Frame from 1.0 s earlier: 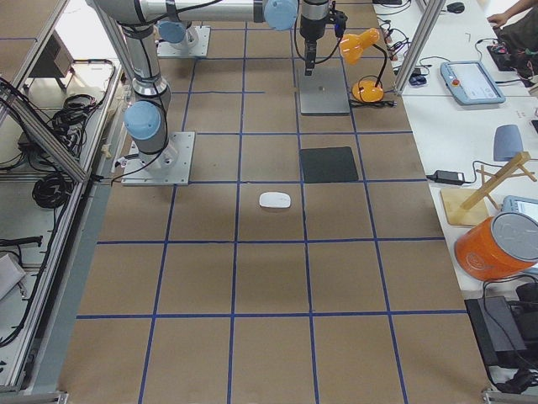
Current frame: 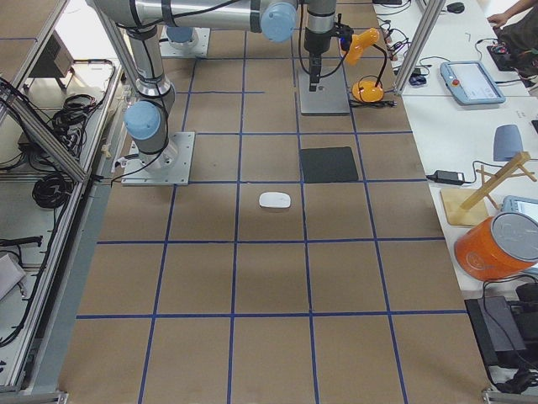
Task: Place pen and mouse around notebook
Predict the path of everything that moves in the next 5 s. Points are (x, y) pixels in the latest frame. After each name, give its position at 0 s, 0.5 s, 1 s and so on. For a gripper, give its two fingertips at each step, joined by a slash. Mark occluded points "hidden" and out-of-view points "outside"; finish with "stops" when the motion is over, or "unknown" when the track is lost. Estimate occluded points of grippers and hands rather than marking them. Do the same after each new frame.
white computer mouse: (275, 200) (275, 200) (275, 200) (275, 200) (275, 200) (279, 197) (295, 184) (318, 167) (333, 158) (331, 160) (329, 162)
pink pen: hidden hidden (276, 15) (276, 15) (277, 14) (280, 18) (289, 36) (286, 60) (280, 79) (282, 85) (282, 91)
right gripper: (313, 91)/(313, 85) (300, 145)/(300, 137) (287, 186)/(288, 177) (276, 201)/(277, 191) (273, 208)/(274, 197) (277, 207)/(278, 195) (292, 194)/(293, 182) (317, 176)/(317, 165) (335, 165)/(335, 155) (336, 166)/(336, 156) (334, 160)/(334, 151)
left gripper: outside outside (280, 14)/(280, 10) (279, 16)/(279, 13) (281, 16)/(280, 13) (284, 19)/(283, 16) (293, 34)/(290, 32) (290, 56)/(286, 55) (285, 74)/(279, 74) (289, 81)/(277, 80) (292, 86)/(277, 85)

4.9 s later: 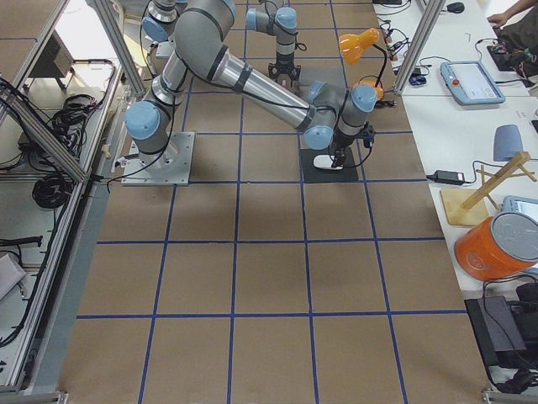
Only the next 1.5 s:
right gripper: (337, 167)/(337, 157) (319, 133)/(319, 125) (302, 99)/(302, 93) (293, 81)/(293, 76)

